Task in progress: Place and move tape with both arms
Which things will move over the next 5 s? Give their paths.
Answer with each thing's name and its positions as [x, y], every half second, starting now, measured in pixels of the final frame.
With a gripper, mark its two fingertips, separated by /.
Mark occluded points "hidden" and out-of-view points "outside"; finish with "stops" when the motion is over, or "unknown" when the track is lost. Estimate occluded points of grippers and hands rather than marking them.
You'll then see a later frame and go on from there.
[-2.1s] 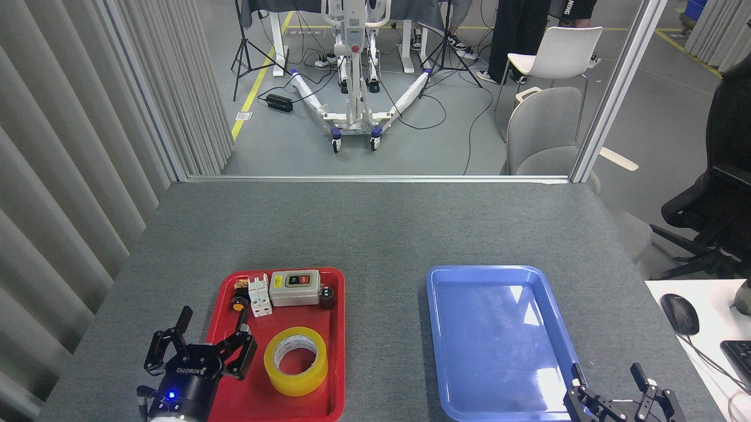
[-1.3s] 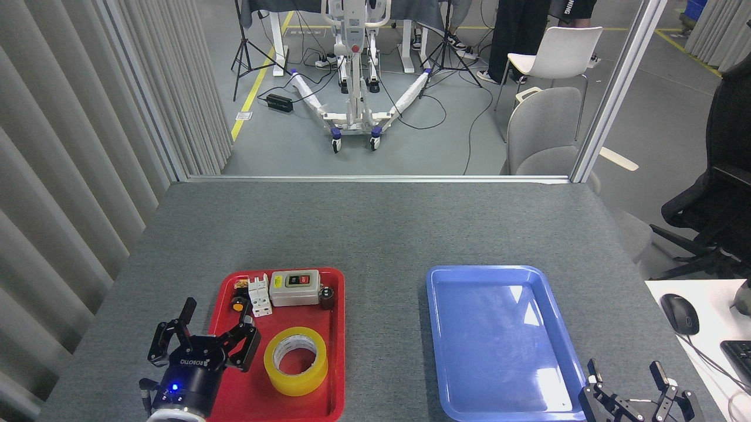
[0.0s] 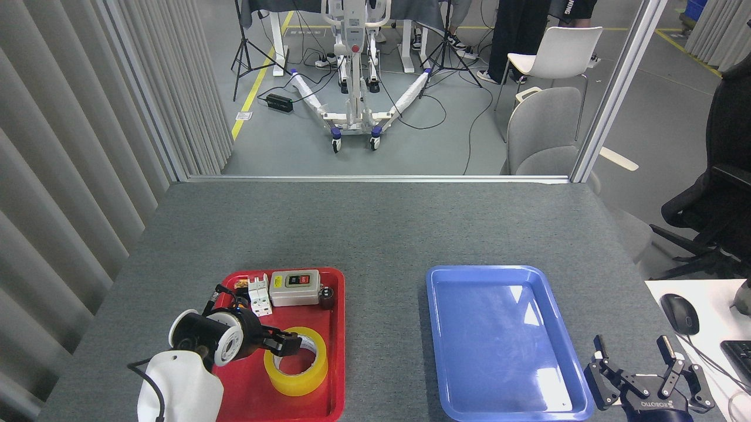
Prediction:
yellow tape roll: [296, 361] [296, 361] [296, 361] [294, 361] [292, 357] [313, 344] [365, 342] [397, 352] [395, 356] [390, 357] [382, 357]
robot's left gripper: [250, 319]/[293, 334] [257, 341]/[298, 354] [256, 349]/[292, 355] [259, 352]/[276, 353] [268, 348]/[268, 348] [300, 339]/[300, 339] [363, 339]/[363, 339] [394, 353]/[394, 353] [392, 353]/[392, 353] [386, 353]/[386, 353] [378, 353]/[378, 353]
robot's right gripper: [659, 335]/[599, 335] [643, 330]/[587, 328] [625, 338]/[572, 337] [614, 335]/[562, 336] [608, 333]/[557, 336] [617, 314]/[570, 327] [569, 328]/[540, 349] [506, 343]/[488, 369] [484, 334]/[471, 366] [436, 331]/[424, 366] [410, 323]/[395, 354]

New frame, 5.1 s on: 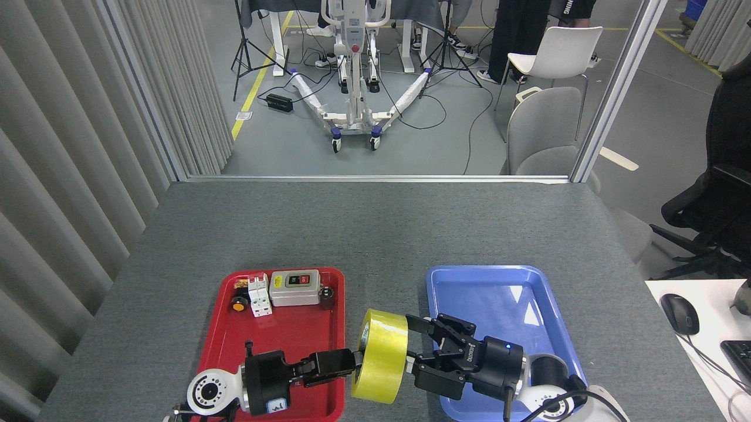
yellow tape roll: [380, 356] [373, 356] [369, 356] [364, 357] [359, 357] [362, 354] [369, 350] [478, 300] [510, 301] [515, 312] [505, 321]
robot's left gripper: [376, 353]/[376, 353] [369, 354]/[369, 354] [366, 354]/[366, 354] [362, 356]/[362, 356] [355, 361]/[361, 353] [343, 361]/[352, 349] [310, 338]/[326, 322] [209, 270]/[253, 257] [231, 289]/[281, 289] stops
robot's right gripper: [404, 321]/[389, 351] [371, 327]/[362, 346] [373, 323]/[365, 338] [367, 326]/[361, 337] [366, 327]/[360, 337] [365, 327]/[359, 337] [382, 324]/[377, 334] [497, 280]/[490, 286] [545, 303]/[534, 302] [540, 316]/[527, 313] [535, 329]/[519, 326]

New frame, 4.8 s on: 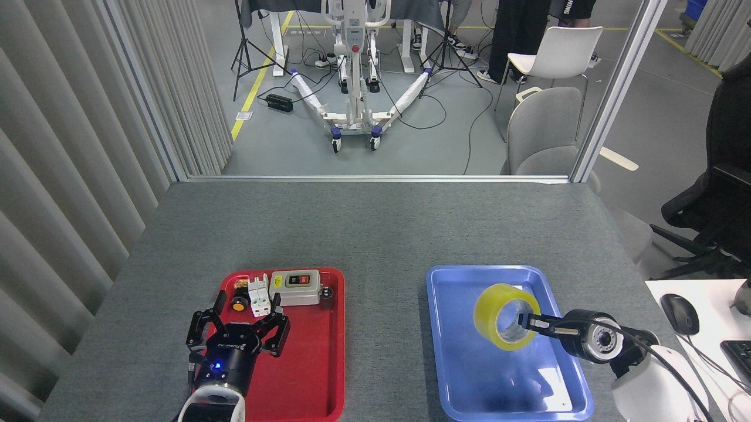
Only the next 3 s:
yellow tape roll: [507, 316] [501, 329] [498, 328] stops
robot's right gripper: [535, 323]/[520, 320] [535, 334]/[518, 330] [537, 324]/[506, 319] [567, 274]/[528, 274] [621, 286]/[568, 289] [634, 317]/[580, 320] [636, 314]/[581, 316]

